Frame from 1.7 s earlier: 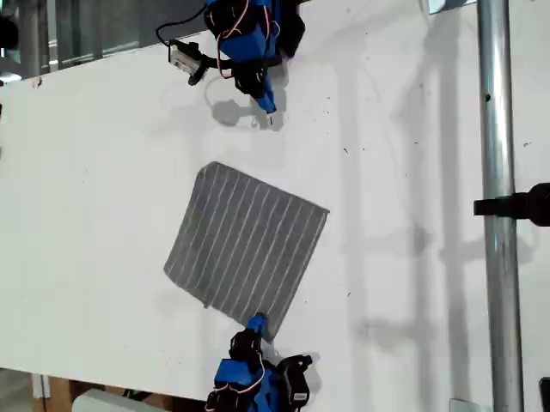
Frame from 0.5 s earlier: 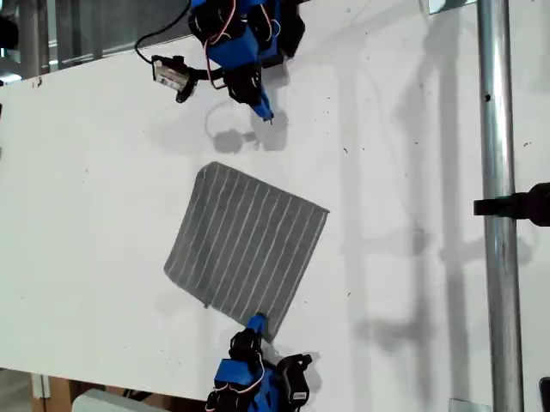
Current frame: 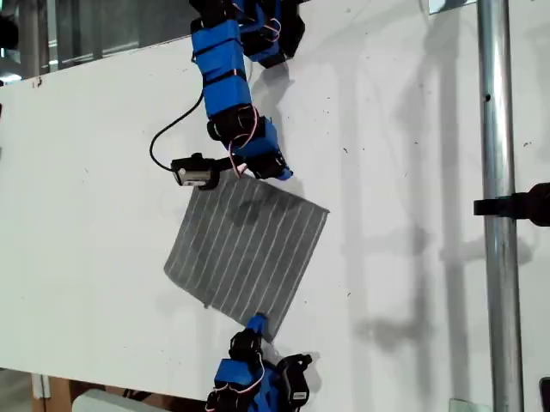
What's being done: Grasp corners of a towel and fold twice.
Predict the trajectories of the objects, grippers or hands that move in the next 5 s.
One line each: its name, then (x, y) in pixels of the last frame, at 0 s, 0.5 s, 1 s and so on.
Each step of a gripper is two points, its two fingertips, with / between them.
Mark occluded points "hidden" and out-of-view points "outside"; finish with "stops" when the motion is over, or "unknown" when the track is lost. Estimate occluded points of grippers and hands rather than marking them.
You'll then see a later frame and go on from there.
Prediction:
gray striped towel: (247, 247) (247, 247) (247, 247) (246, 246) (244, 243) (244, 242) (243, 241) (245, 240) (250, 239) (254, 239) (242, 235)
robot's left gripper: (262, 316)/(262, 316) (262, 316)/(262, 316) (262, 316)/(262, 316) (262, 316)/(262, 316) (262, 316)/(262, 316) (261, 321)/(261, 321) (274, 329)/(279, 312) (276, 327)/(281, 309) (275, 318)/(275, 317) (283, 326)/(283, 326) (233, 305)/(233, 305)
robot's right gripper: (284, 175)/(283, 174) (296, 199)/(289, 180) (307, 208)/(299, 190) (305, 213)/(300, 197) (302, 199)/(302, 198) (303, 199)/(302, 199) (305, 205)/(305, 204) (307, 206)/(307, 205) (309, 206)/(309, 206) (323, 196)/(322, 196) (262, 171)/(262, 171)

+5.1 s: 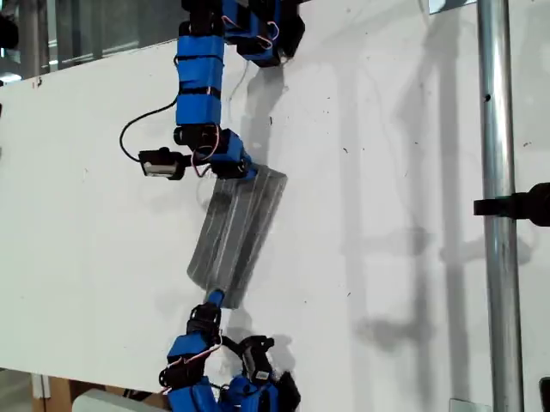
gray striped towel: (236, 233) (221, 225) (221, 226) (222, 227) (221, 227) (221, 227) (222, 224) (231, 203) (240, 182) (243, 178) (235, 206)
robot's left gripper: (219, 298)/(219, 297) (184, 279)/(184, 279) (188, 280)/(188, 279) (207, 288)/(207, 288) (201, 308)/(203, 287) (224, 321)/(222, 305) (238, 319)/(237, 311) (240, 319)/(239, 313) (243, 319)/(243, 313) stops
robot's right gripper: (251, 165)/(251, 165) (212, 158)/(212, 157) (227, 160)/(227, 160) (242, 163)/(242, 163) (236, 142)/(234, 118) (241, 139)/(248, 114) (247, 161)/(254, 138) (233, 165)/(233, 164) (255, 92)/(255, 92) (235, 149)/(235, 148) (226, 198)/(226, 198)

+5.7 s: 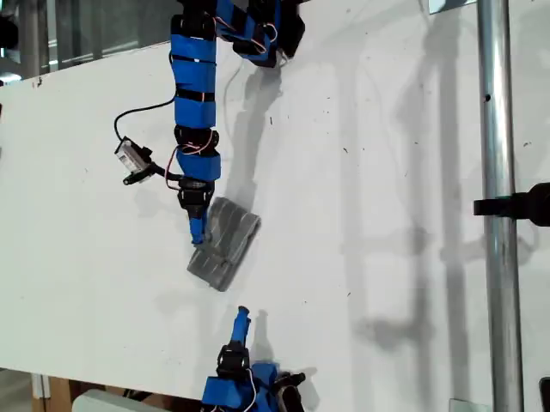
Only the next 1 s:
robot's left gripper: (246, 316)/(246, 310) (252, 305)/(252, 301) (263, 311)/(264, 309)
robot's right gripper: (193, 239)/(196, 233) (219, 195)/(219, 194) (264, 120)/(264, 120)

